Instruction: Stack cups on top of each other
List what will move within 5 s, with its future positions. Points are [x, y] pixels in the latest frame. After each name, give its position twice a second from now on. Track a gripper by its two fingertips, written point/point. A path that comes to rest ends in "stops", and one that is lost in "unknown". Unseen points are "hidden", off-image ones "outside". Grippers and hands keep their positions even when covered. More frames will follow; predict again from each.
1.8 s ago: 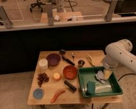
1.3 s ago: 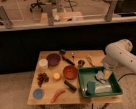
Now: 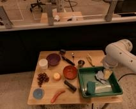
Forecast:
robot's right gripper: [105, 79]/[101, 63] [105, 79]/[101, 63] [104, 77]/[101, 62] [98, 68]/[96, 55] [98, 68]/[95, 54] [91, 68]/[89, 54] [88, 66]/[87, 54] [85, 65]/[85, 52] [83, 64]/[84, 52] [83, 63]/[83, 52] [82, 63]/[82, 52]

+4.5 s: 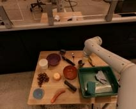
small metal cup: [81, 63] [81, 63] [81, 63] [81, 63] [81, 60] [79, 59] [75, 61] [71, 63] [67, 66] [56, 75] [49, 80]
robot's right gripper: [83, 63]/[83, 52] [82, 63]/[82, 52] [81, 63]/[81, 53] [80, 61]/[80, 58] [79, 58]/[79, 57] [79, 56]/[79, 54] [76, 58]/[75, 56] [75, 58]/[75, 56] [66, 63]/[66, 61] [53, 72]/[51, 70] [47, 77]/[45, 74]

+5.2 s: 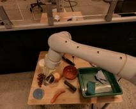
small metal cup: [49, 80] [41, 82] [35, 85] [33, 89] [33, 92] [34, 93] [37, 90] [37, 91] [38, 91] [38, 92] [37, 93]
robot's right gripper: [47, 77]/[45, 74] [39, 80]/[37, 78] [32, 83]/[30, 82] [30, 87]/[28, 86] [30, 90]/[28, 88] [31, 91]/[29, 89] [33, 89]/[31, 87] [34, 89]/[32, 87] [34, 90]/[32, 88] [38, 93]/[28, 87] [40, 93]/[26, 85]

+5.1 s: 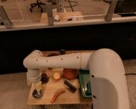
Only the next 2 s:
robot's right gripper: [40, 93]/[26, 84] [41, 93]/[27, 83] [45, 92]/[32, 80] [46, 92]/[33, 80] [49, 89]/[33, 84]

